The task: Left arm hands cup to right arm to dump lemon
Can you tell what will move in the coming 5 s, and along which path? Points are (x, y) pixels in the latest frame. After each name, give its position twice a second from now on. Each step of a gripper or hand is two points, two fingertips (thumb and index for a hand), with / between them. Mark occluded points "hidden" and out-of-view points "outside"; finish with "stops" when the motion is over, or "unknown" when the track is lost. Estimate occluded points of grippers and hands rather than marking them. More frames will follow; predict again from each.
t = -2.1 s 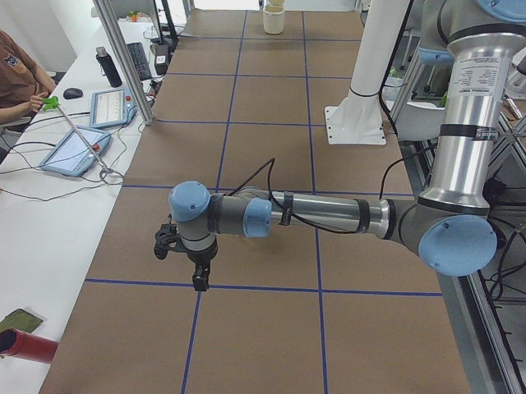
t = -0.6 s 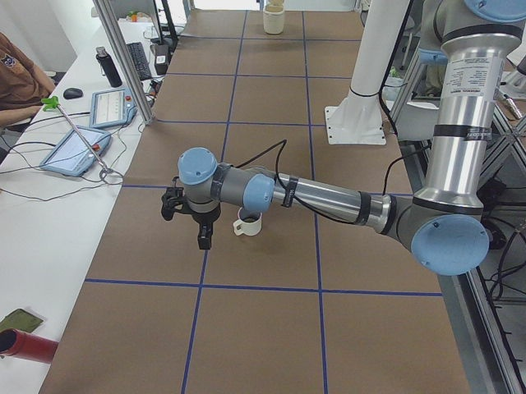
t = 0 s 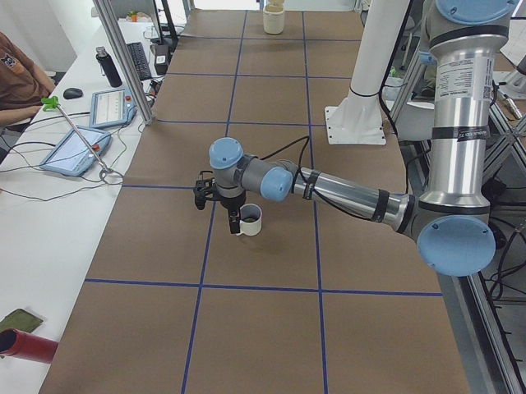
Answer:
white cup: (249, 222) (249, 222) (249, 222) (249, 222) (247, 223) (247, 209) (246, 192) (235, 177) (226, 155) (220, 125) (213, 96)
black bottle: (108, 67) (108, 67) (108, 67) (108, 67) (108, 67) (108, 67) (108, 67) (104, 67) (87, 69) (58, 73) (28, 77)
hand on the right: outside outside outside outside outside outside (44, 73)/(40, 75) (75, 65)/(77, 69) (77, 62)/(81, 67) (50, 64)/(49, 70) (23, 66)/(18, 72)
robot's left gripper: (236, 231)/(236, 208) (244, 230)/(245, 208) (246, 230)/(248, 209) (242, 236)/(245, 216) (241, 232)/(243, 222) (246, 214)/(246, 213) (243, 193)/(243, 192) (230, 175)/(230, 174) (219, 155)/(219, 154) (212, 126)/(212, 126) (215, 94)/(215, 94)
robot's right gripper: (259, 3)/outside (259, 3)/outside (259, 3)/outside (259, 3)/outside (259, 3)/outside (259, 3)/outside (256, 1)/outside (249, 6)/outside (238, 11)/(232, 5) (229, 19)/(222, 12) (226, 33)/(218, 27)

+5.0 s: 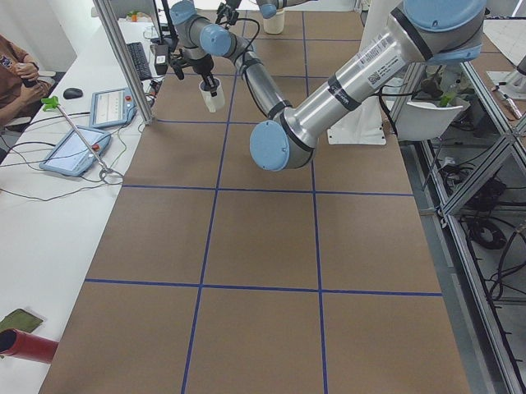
white cup: (213, 95) (220, 88) (227, 80) (235, 73) (239, 68) (244, 64) (247, 62) (247, 62) (247, 62) (245, 61) (240, 58)
black bottle: (28, 77) (33, 80) (38, 83) (42, 85) (43, 85) (43, 85) (43, 85) hidden hidden hidden hidden
hand on the left: (35, 83)/(45, 85) (38, 87)/(47, 89) (41, 91)/(48, 93) (43, 95)/(49, 97) (44, 95)/(49, 98) (44, 95)/(49, 98) (44, 95)/(49, 98) outside outside outside outside
hand on the right: (22, 67)/(17, 72) (27, 69)/(26, 74) (32, 71)/(34, 75) (37, 73)/(42, 76) (36, 72)/(42, 76) (36, 72)/(41, 76) (35, 70)/(39, 74) (33, 68)/(35, 72) (32, 66)/(30, 70) stops
robot's left gripper: (215, 94)/(215, 93) (217, 80)/(217, 80) (222, 74)/(222, 73) (233, 72)/(233, 72) (241, 67)/(240, 66) (245, 61)/(245, 61) (247, 59)/(247, 58) (246, 57)/(246, 56) (246, 57)/(246, 57) (247, 60)/(244, 52) (246, 62)/(240, 46)
robot's right gripper: (226, 33)/(218, 27) (237, 46)/(225, 40) (248, 55)/(234, 50) (251, 58)/(237, 53) (251, 59)/(237, 54) stops

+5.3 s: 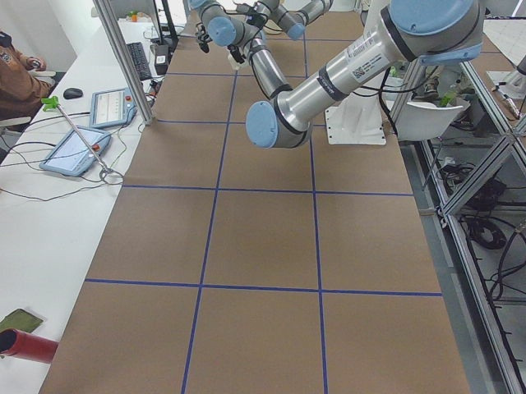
black bottle: (4, 39) (32, 72) (43, 85) (44, 85) (44, 86) (44, 87) (44, 88) (44, 88) (44, 88) hidden hidden
hand on the right: (32, 64)/(28, 68) (32, 66)/(35, 70) (34, 69)/(40, 72) (36, 71)/(43, 74) (38, 74)/(46, 77) (37, 82)/(43, 87) (35, 92)/(38, 97) (35, 95)/(37, 100) (31, 98)/(32, 104) (24, 102)/(22, 109) (17, 107)/(12, 114)
robot's left gripper: (243, 63)/(236, 47) (238, 66)/(231, 50) (235, 66)/(228, 50) (235, 65)/(228, 48) (234, 65)/(227, 48) (232, 66)/(225, 49) (231, 66)/(224, 49) (231, 66)/(223, 49) (229, 69)/(222, 52) stops
robot's right gripper: (244, 58)/(232, 52) (223, 30)/(216, 23) (228, 3)/outside outside outside outside outside outside outside outside outside

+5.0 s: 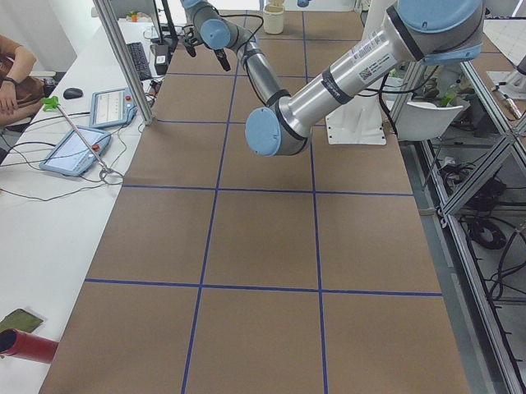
black bottle: hidden hidden hidden (77, 59) (92, 65) (99, 68) stops
hand on the right: (16, 107)/(12, 114) (34, 86)/(33, 92) (52, 66)/(55, 71) (70, 46)/(77, 49) (80, 48)/(88, 47) outside outside outside outside outside outside

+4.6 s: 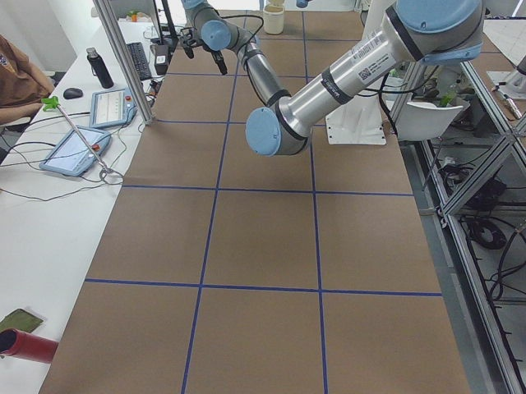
robot's left gripper: (225, 74)/(218, 58) (225, 74)/(219, 58) (226, 74)/(219, 58) (226, 76)/(219, 60) (226, 77)/(219, 61) (226, 78)/(219, 62) (226, 84)/(219, 68) (225, 86)/(218, 70) (224, 83)/(217, 66) stops
robot's right gripper: outside outside outside outside outside outside outside outside outside (234, 6)/(231, 3) (233, 36)/(228, 30)

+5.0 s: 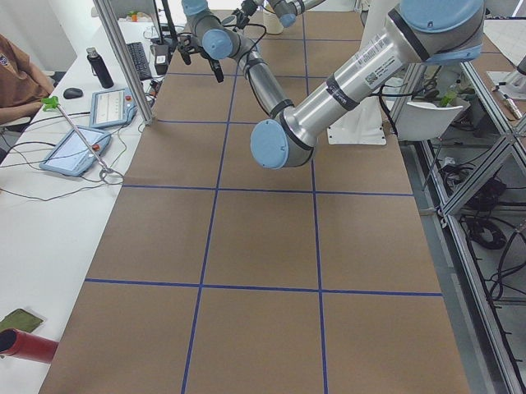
black bottle: (99, 68) (99, 68) (99, 68) (98, 66) (98, 64) (101, 58) (114, 41) (127, 24) (130, 20) stops
hand on the right: outside outside (53, 81)/(58, 85) (66, 68)/(72, 70) (78, 55)/(85, 55) (91, 41)/(99, 40) (104, 27)/(111, 24) (117, 12)/(123, 9) outside outside outside
robot's left gripper: (220, 82)/(214, 65) (221, 81)/(214, 64) (222, 77)/(216, 59) (227, 74)/(221, 56) (232, 74)/(226, 57) (240, 75)/(236, 59) (246, 76)/(242, 60) (252, 76)/(248, 62) (254, 76)/(251, 64) stops
robot's right gripper: (233, 36)/(228, 30) (235, 46)/(229, 41) (241, 56)/(234, 49) (248, 64)/(239, 55) (255, 74)/(246, 64) (259, 78)/(250, 68) stops

